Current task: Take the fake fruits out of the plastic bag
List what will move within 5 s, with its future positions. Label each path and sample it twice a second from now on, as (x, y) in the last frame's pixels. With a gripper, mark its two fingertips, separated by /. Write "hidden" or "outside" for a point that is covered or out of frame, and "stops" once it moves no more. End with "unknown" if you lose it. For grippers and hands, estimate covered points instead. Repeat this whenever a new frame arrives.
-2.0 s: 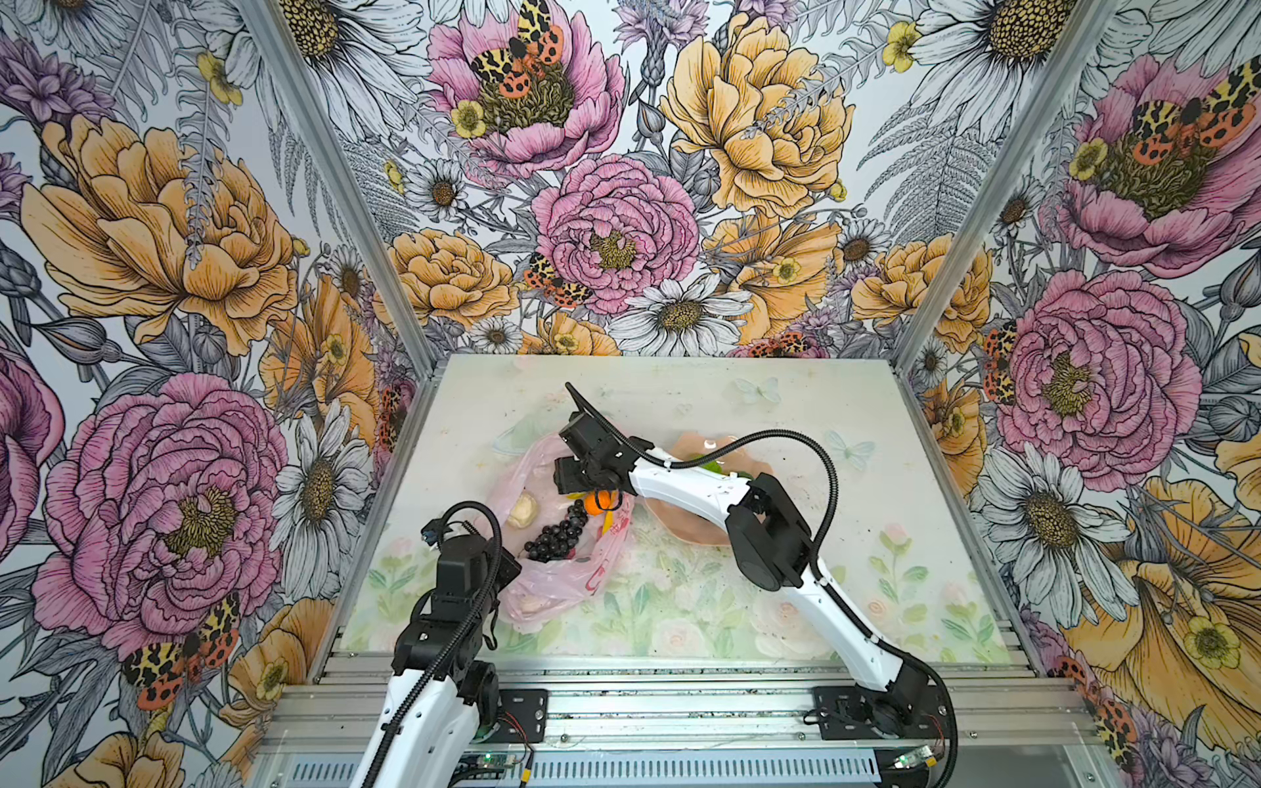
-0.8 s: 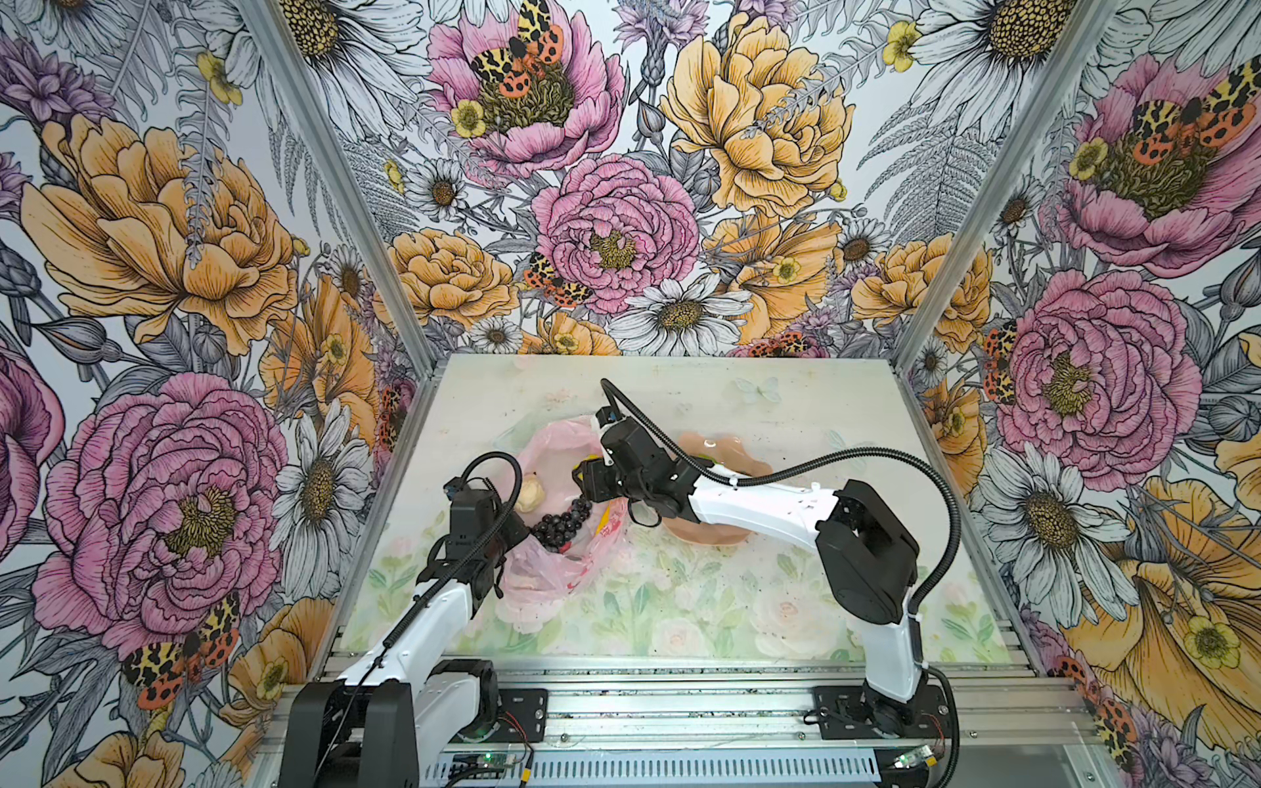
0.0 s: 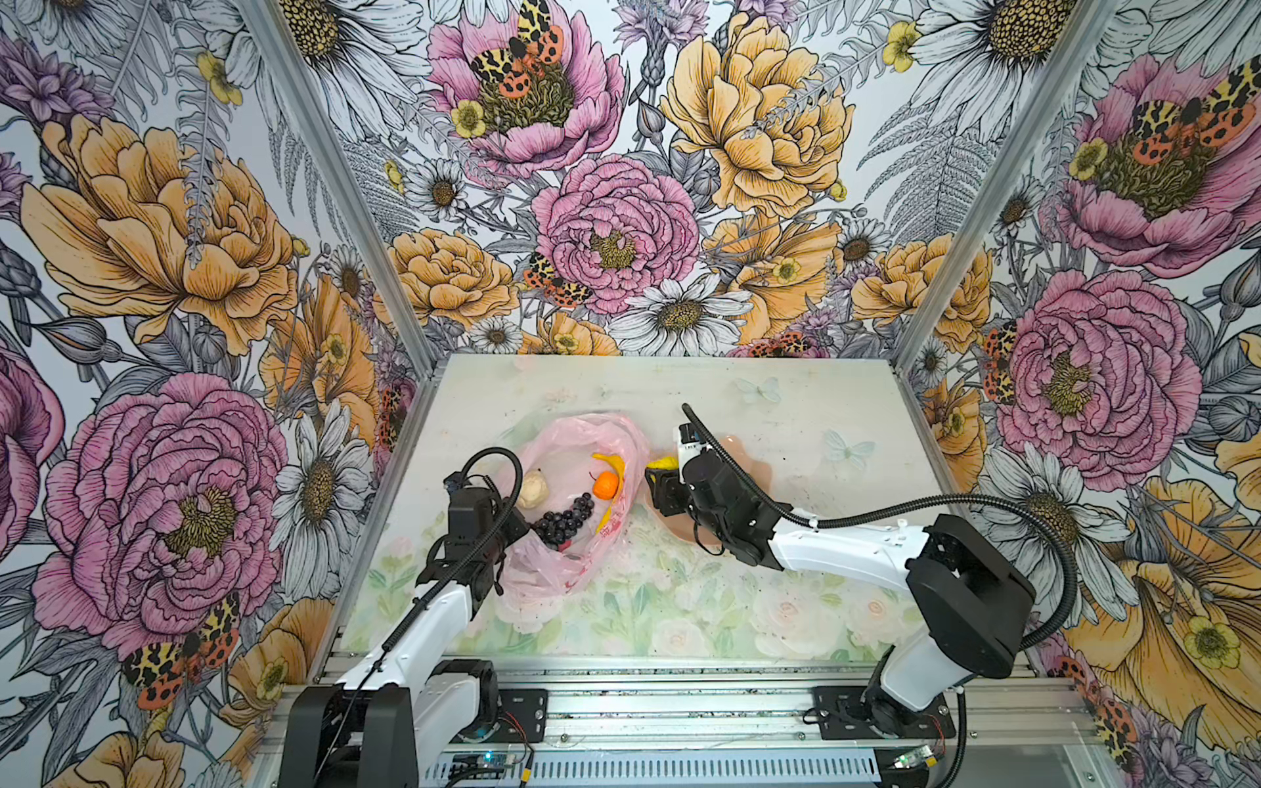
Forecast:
yellow lemon: (664, 469) (669, 475) (666, 475) (669, 479) (671, 487) (677, 492) (681, 498) (679, 500) stops
robot's right gripper: (647, 472)/(674, 468) (652, 476)/(678, 472) (652, 474)/(678, 472) (652, 476)/(683, 474) (650, 485)/(683, 482) (664, 491)/(693, 489) stops

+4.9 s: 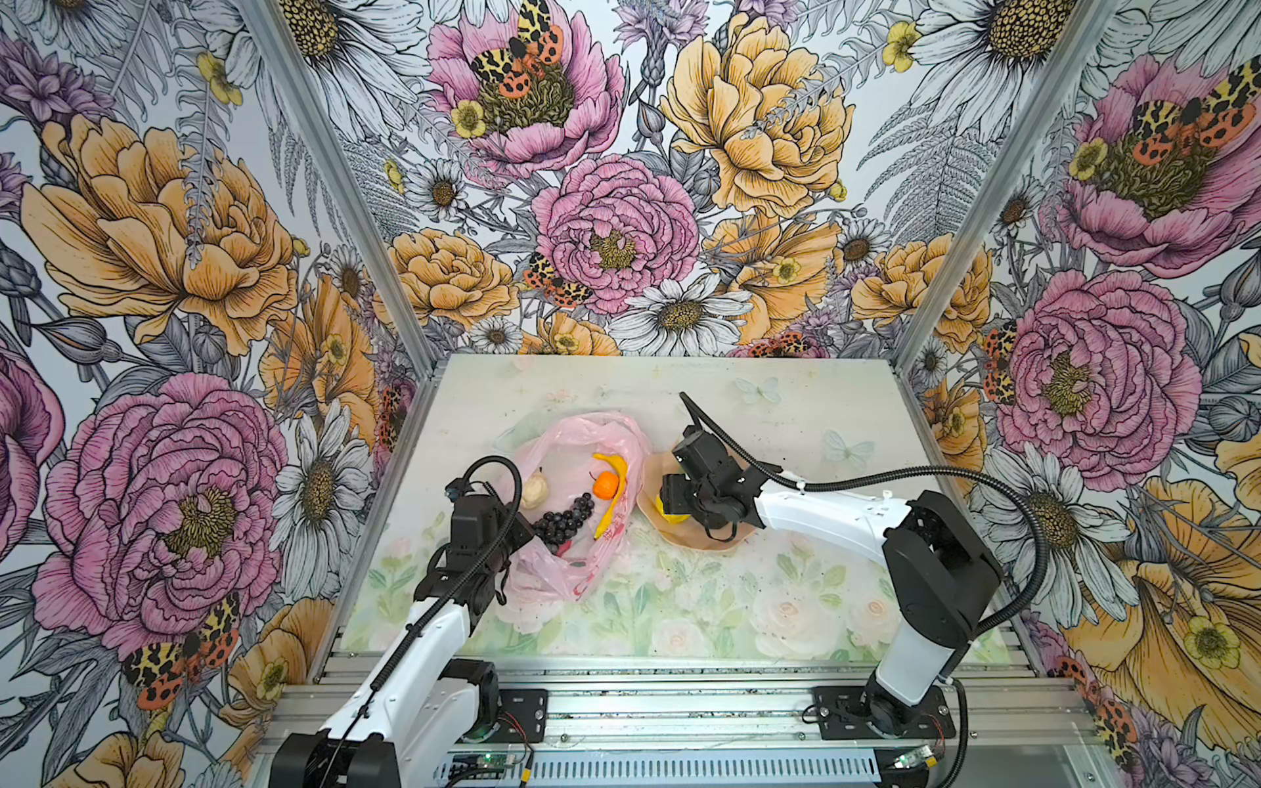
cream pear: (534, 489) (532, 504) (526, 508) (525, 511) (524, 512) hidden hidden (572, 471) (597, 475) (627, 491) (670, 494)
robot's left gripper: (518, 514)/(518, 514) (518, 533)/(518, 533) (497, 549)/(497, 549) (490, 555)/(490, 555) (491, 556)/(491, 556) (491, 555)/(491, 555) (498, 544)/(498, 544) (508, 528)/(508, 528) (509, 517)/(509, 517) stops
robot's right gripper: (662, 494)/(693, 493) (616, 485)/(649, 480) (551, 505)/(582, 500) (525, 504)/(561, 501) (505, 510)/(547, 499) (512, 511)/(544, 501) (528, 502)/(558, 493) (560, 483)/(589, 477) (583, 493)/(609, 481) (618, 517)/(644, 492) (659, 520)/(686, 498)

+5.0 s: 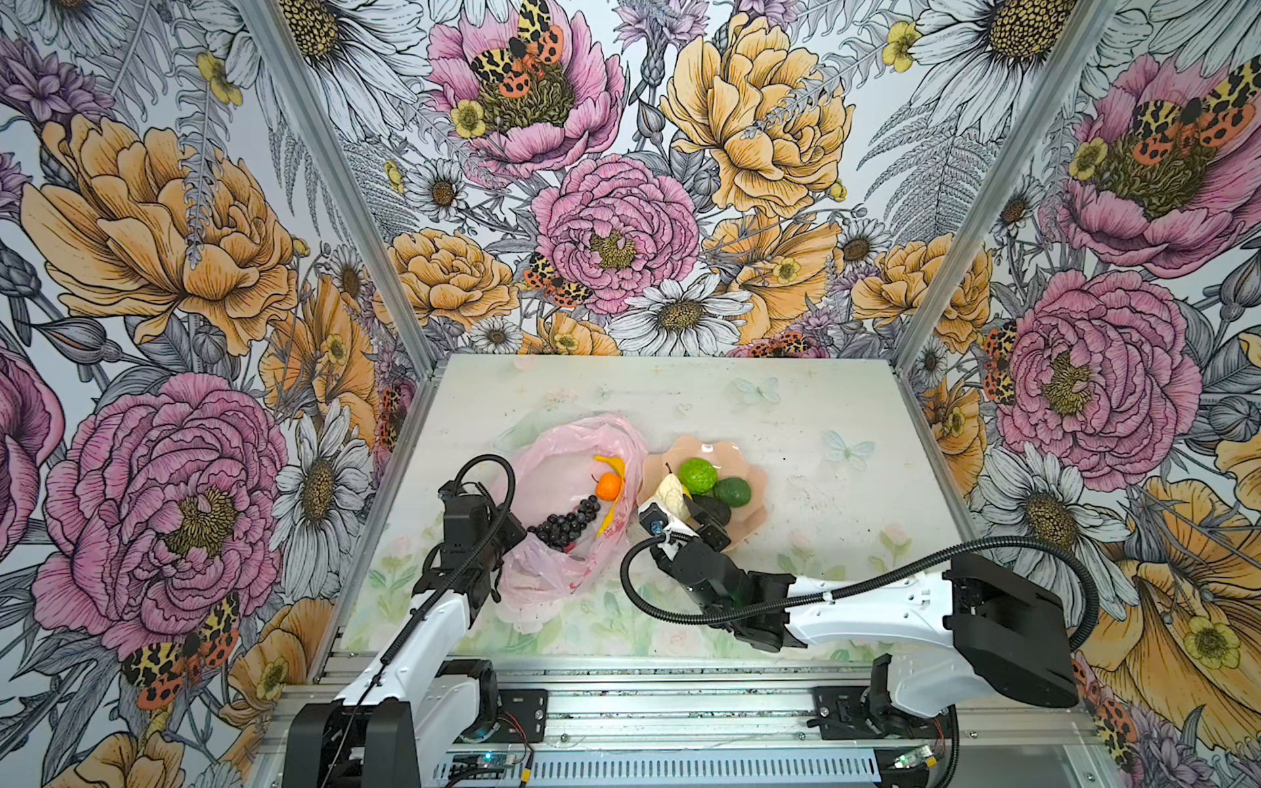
cream pear: (670, 494) (698, 494) (706, 500) (702, 507) (696, 514) (692, 516) (692, 514) (686, 510) (686, 509) hidden (686, 512)
robot's left gripper: (509, 516)/(509, 516) (509, 515)/(509, 515) (509, 515)/(509, 515) (509, 515)/(509, 515) (509, 515)/(509, 515) (509, 515)/(509, 515) (509, 515)/(509, 515) (509, 515)/(509, 515) (510, 517)/(510, 517) (528, 511)/(528, 511) (535, 504)/(535, 504)
robot's right gripper: (659, 520)/(686, 498) (695, 517)/(722, 500) (699, 527)/(725, 508) (686, 530)/(721, 503) (690, 519)/(734, 490) (700, 515)/(742, 493) (693, 538)/(735, 511) (695, 532)/(739, 507) (697, 523)/(741, 499) (629, 487)/(666, 472) (581, 479)/(610, 469)

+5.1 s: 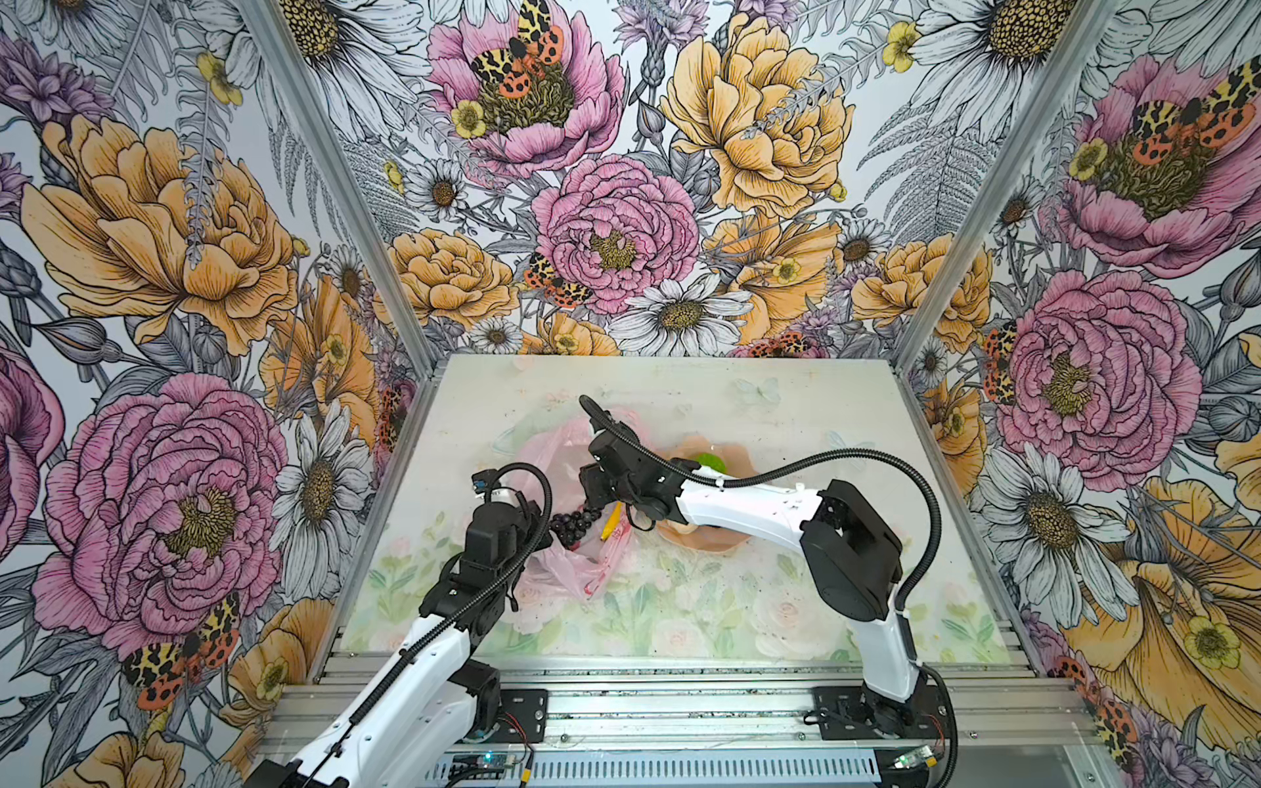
small orange: (613, 487) (612, 489) (611, 491) (609, 487) (616, 471) (662, 453) (725, 467) (726, 482) (717, 482) stops
robot's right gripper: (582, 476)/(608, 468) (587, 468)/(602, 463) (592, 469)/(594, 468) (591, 470)/(592, 469) (590, 436)/(592, 436) (660, 426)/(661, 426) (729, 440)/(730, 440) (729, 458)/(731, 458) (719, 459)/(720, 459) (715, 465)/(716, 465) (712, 468)/(722, 468)

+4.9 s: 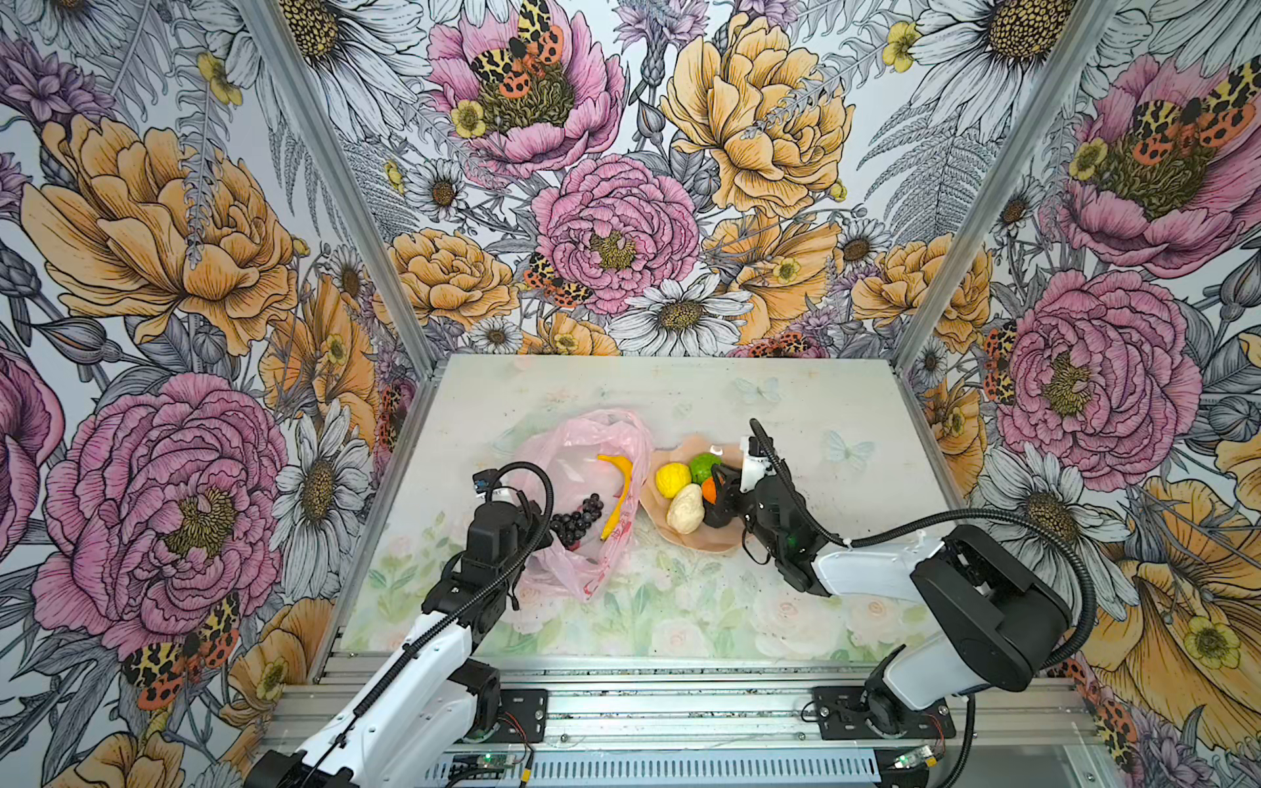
pink plastic bag: (581, 502) (581, 502) (567, 508) (538, 519) (539, 525) stops
yellow banana: (621, 492) (621, 492) (610, 498) (586, 509) (573, 512) (571, 512) (570, 509) (567, 506) (565, 502) (564, 499) (565, 488)
dark grape bunch: (573, 522) (573, 522) (560, 527) (530, 538) (529, 540) (530, 538) stops
robot's left gripper: (534, 504)/(534, 504) (534, 504)/(534, 504) (528, 511)/(528, 511) (467, 534)/(467, 534) (496, 532)/(496, 532) (512, 535)/(512, 535) (515, 534)/(515, 534) stops
robot's right gripper: (713, 468)/(721, 468) (710, 465)/(734, 464) (602, 474)/(631, 463) (556, 501)/(584, 489) (558, 512)/(585, 500) (562, 525)/(590, 515) (562, 522)/(591, 514) (563, 512)/(591, 504) (567, 508)/(587, 501) (570, 507)/(583, 502) (569, 493)/(582, 488)

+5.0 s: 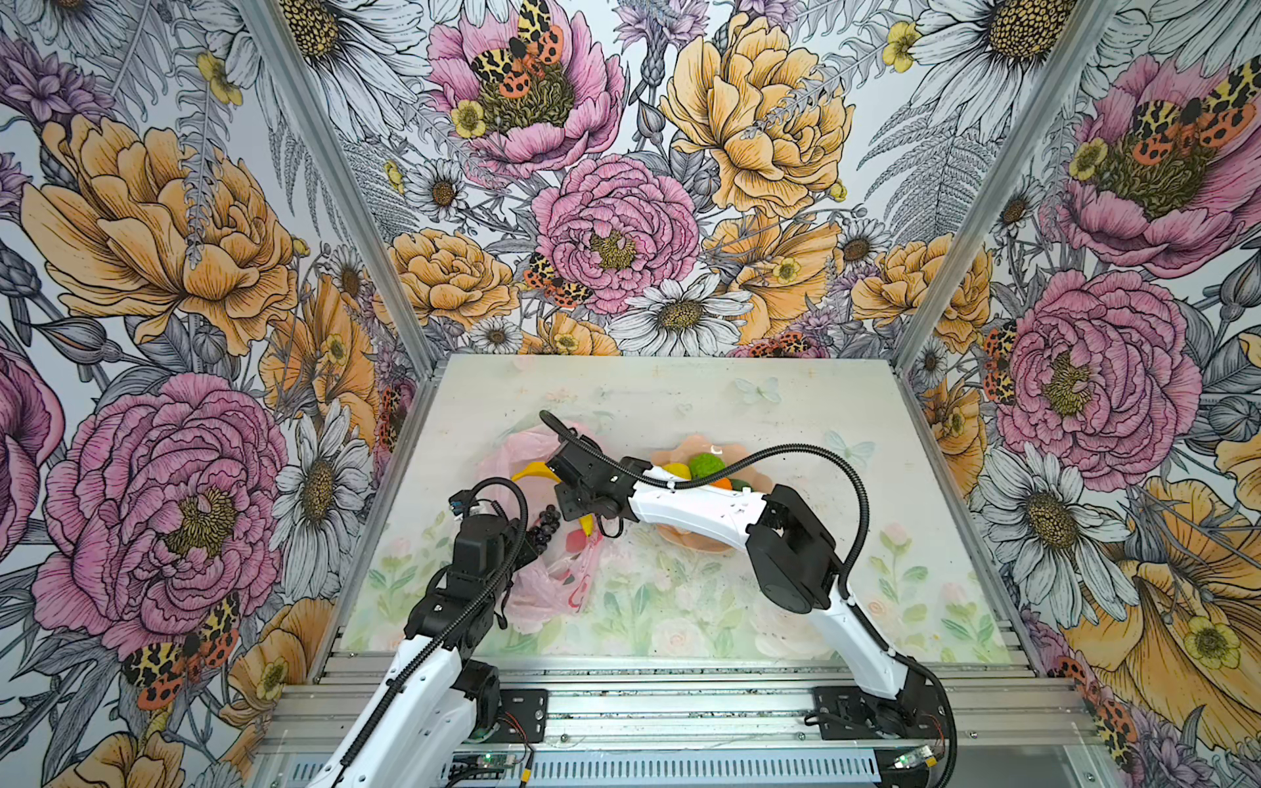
yellow banana: (564, 487) (579, 502) (641, 484) (719, 445) (755, 465) (747, 471) stops
robot's right gripper: (569, 494)/(582, 489) (587, 508)/(600, 503) (649, 493)/(663, 489) (725, 460)/(739, 460) (761, 477)/(775, 478) (753, 481)/(767, 482) (748, 484)/(764, 485) (746, 484)/(765, 484) (743, 481)/(761, 482) (741, 481)/(763, 481) (694, 465)/(724, 463)

